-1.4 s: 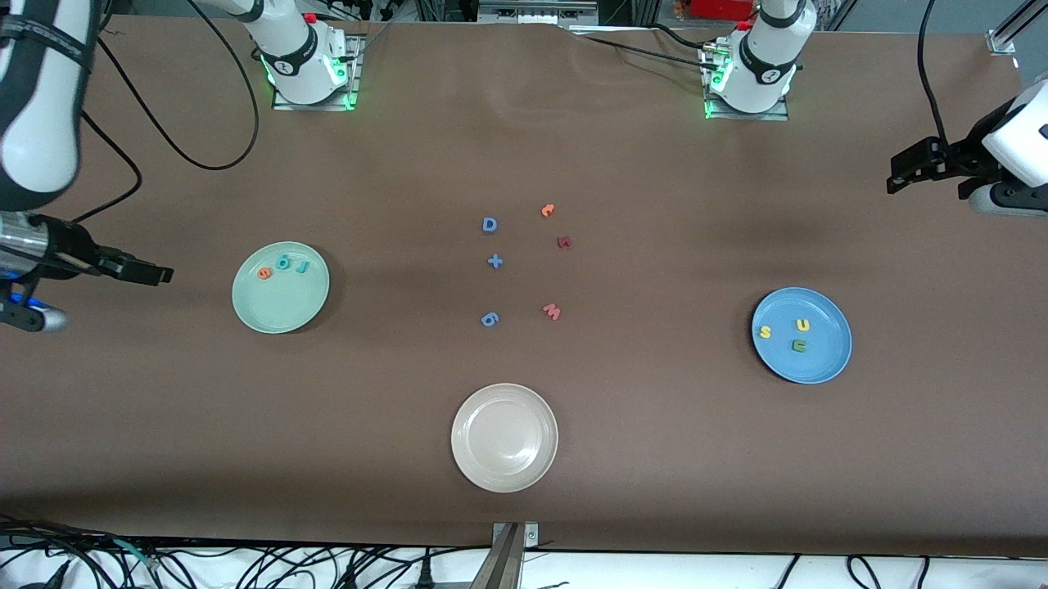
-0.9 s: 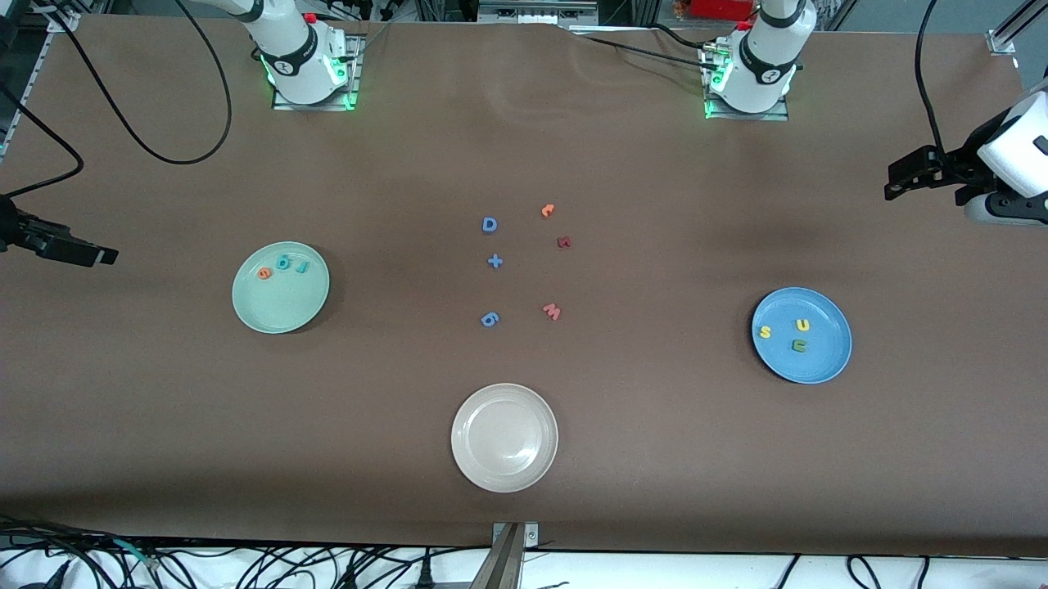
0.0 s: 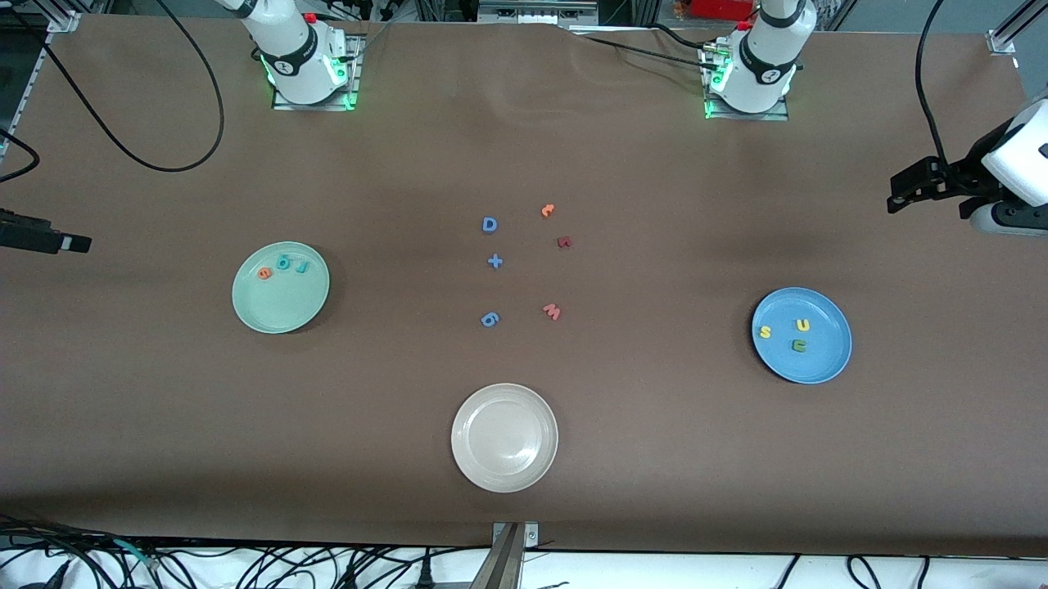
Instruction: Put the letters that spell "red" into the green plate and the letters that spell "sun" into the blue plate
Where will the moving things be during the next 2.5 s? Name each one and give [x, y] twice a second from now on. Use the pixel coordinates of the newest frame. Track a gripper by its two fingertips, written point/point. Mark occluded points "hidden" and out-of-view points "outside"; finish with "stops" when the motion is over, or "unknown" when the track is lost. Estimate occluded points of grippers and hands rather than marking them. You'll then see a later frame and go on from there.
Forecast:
robot's right gripper: [54, 230]/[91, 246] [42, 218]/[98, 229] [54, 245]/[111, 254] [61, 239]/[120, 248] [60, 239]/[119, 248] [48, 239]/[109, 248]

